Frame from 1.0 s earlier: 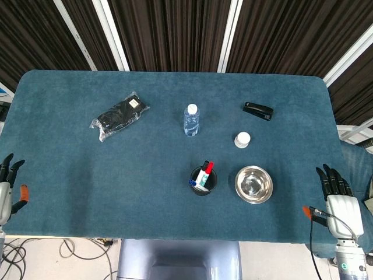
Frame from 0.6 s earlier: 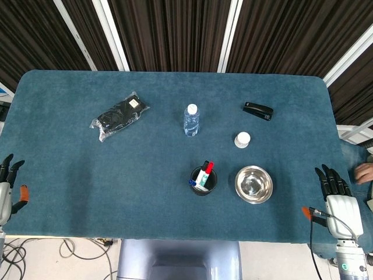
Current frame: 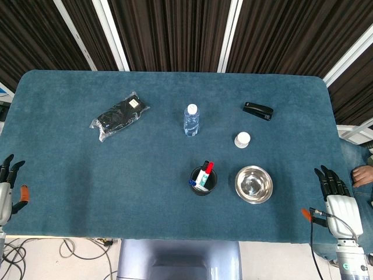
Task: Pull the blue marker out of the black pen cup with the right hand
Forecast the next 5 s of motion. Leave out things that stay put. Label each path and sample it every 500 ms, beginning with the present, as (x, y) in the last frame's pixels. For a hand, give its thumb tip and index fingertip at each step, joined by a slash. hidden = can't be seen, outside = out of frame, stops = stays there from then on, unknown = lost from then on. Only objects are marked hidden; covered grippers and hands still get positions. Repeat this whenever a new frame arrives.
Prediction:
right robot hand: (302, 209)/(315, 169) (293, 213)/(300, 168) (255, 192)/(247, 162) (223, 192)/(215, 172) (203, 192)/(197, 176) (195, 189)/(190, 175) (194, 188)/(189, 175) (194, 188)/(192, 177) stops
human hand: (360, 168)/(353, 173) (356, 167)/(348, 171) (358, 168)/(351, 173) (358, 167)/(350, 172) (357, 167)/(348, 171) (358, 167)/(350, 172) (357, 167)/(350, 172) (357, 167)/(349, 171) (361, 168)/(354, 172) (368, 168)/(364, 173) outside

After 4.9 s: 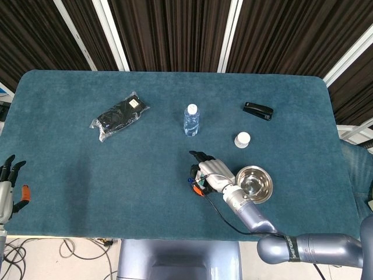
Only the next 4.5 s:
blue-capped white marker: (198, 185) (198, 186) (197, 187) (196, 183) (223, 160) (237, 156) (231, 162) (218, 160) (209, 159) (209, 160)
right robot hand: (194, 187)/(192, 178) (194, 187)/(192, 179) (192, 187)/(191, 180) (193, 184)/(193, 176) (221, 159)/(222, 150) (237, 156)/(238, 146) (230, 162)/(231, 152) (225, 165)/(225, 139) (233, 164)/(233, 126) (248, 159)/(250, 117)

